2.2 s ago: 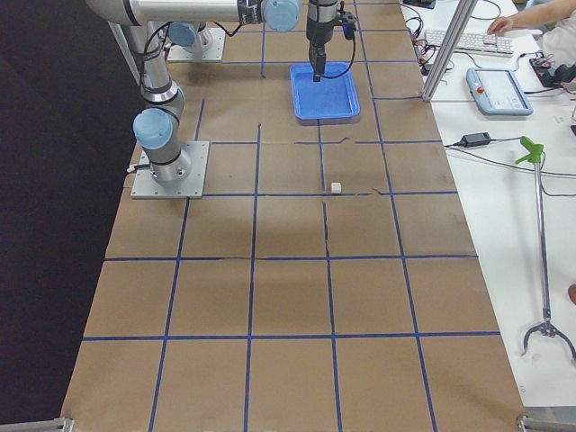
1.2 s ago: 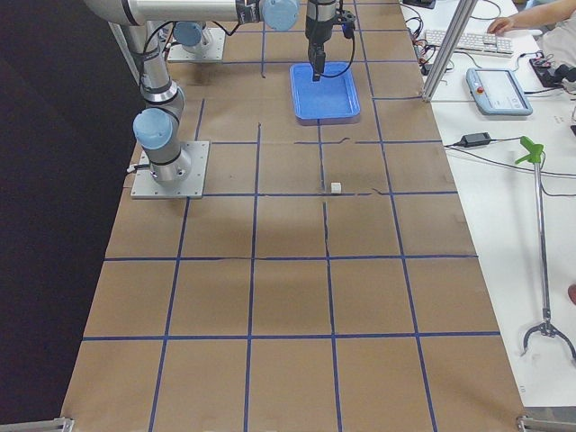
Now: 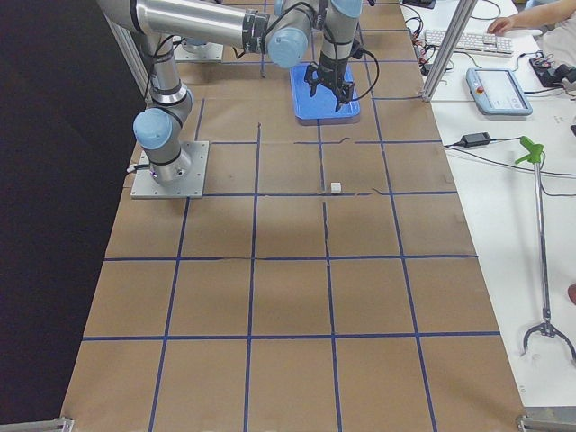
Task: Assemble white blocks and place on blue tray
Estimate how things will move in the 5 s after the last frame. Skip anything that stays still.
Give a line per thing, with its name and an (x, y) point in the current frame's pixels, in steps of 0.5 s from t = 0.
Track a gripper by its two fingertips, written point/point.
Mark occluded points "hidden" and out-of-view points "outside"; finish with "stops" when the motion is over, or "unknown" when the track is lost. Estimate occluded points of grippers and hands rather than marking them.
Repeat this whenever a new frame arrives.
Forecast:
small white block: hidden (348, 33) (351, 34) (351, 43) (341, 72) (334, 78) (329, 82) (325, 85) (323, 87) (322, 87) hidden
robot's left gripper: (349, 25)/(351, 35) (347, 31)/(348, 38) (349, 28)/(350, 32) (353, 40)/(354, 44) (339, 72)/(338, 77) (327, 81)/(324, 86) (335, 80)/(328, 83) (328, 85)/(320, 86) (324, 87)/(317, 88) (330, 73)/(310, 75) (314, 22)/(293, 24)
robot's right gripper: (314, 96)/(337, 110) (324, 134)/(351, 139) (332, 172)/(357, 170) (329, 187)/(354, 185) (323, 187)/(346, 186) (324, 187)/(345, 186) (330, 186)/(340, 185) (334, 182)/(343, 181) (337, 168)/(347, 167) (338, 153)/(348, 152) (339, 126)/(348, 125)

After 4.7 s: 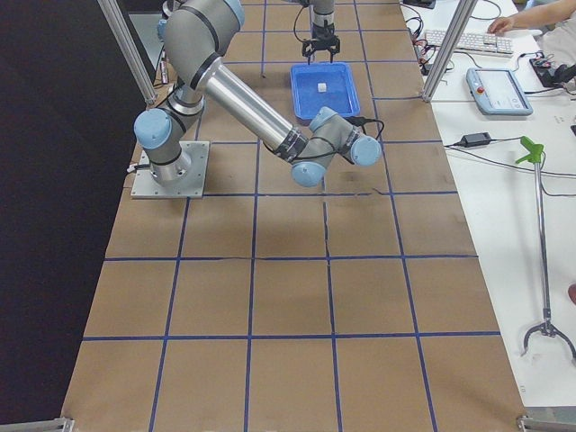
robot's left gripper: (328, 61)/(307, 63) (307, 6)/(287, 9) outside outside outside stops
robot's right gripper: (339, 146)/(348, 145) (338, 117)/(347, 116) (330, 92)/(338, 92) (324, 89)/(332, 89) (322, 90)/(330, 90) (321, 90)/(328, 90) stops

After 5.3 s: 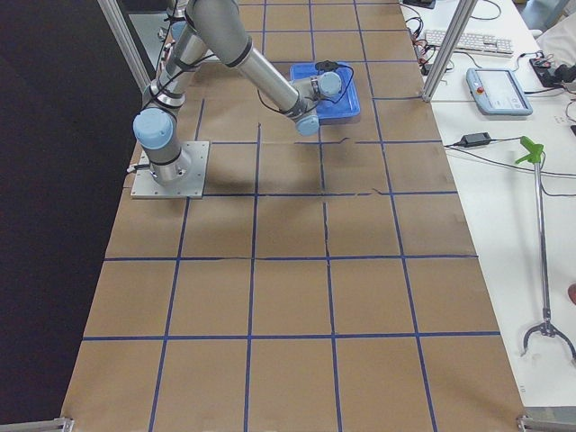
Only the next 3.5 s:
robot's right gripper: (317, 90)/(327, 91) (315, 86)/(334, 88) (325, 81)/(346, 85) (327, 77)/(348, 86) (322, 73)/(338, 88) (315, 58)/(320, 77) (311, 48)/(313, 67) (310, 53)/(311, 72)

